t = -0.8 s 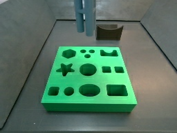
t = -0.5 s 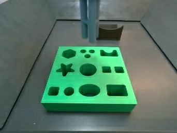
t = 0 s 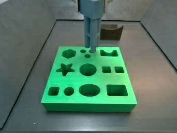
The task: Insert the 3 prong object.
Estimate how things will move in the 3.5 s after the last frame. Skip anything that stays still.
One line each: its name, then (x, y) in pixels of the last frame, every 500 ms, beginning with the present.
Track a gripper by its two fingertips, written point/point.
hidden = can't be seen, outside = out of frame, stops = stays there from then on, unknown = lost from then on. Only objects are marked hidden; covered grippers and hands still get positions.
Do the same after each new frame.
blue three-prong peg: (92, 22) (90, 25) (88, 28) (86, 28) (88, 29) (87, 28) (86, 31) (87, 42)
robot gripper: (78, 12)/(105, 13) (77, 16)/(103, 18) (75, 20)/(100, 23) (73, 19)/(98, 23) (75, 20)/(100, 23) (75, 19)/(99, 22) (73, 22)/(97, 25) (75, 32)/(98, 36)

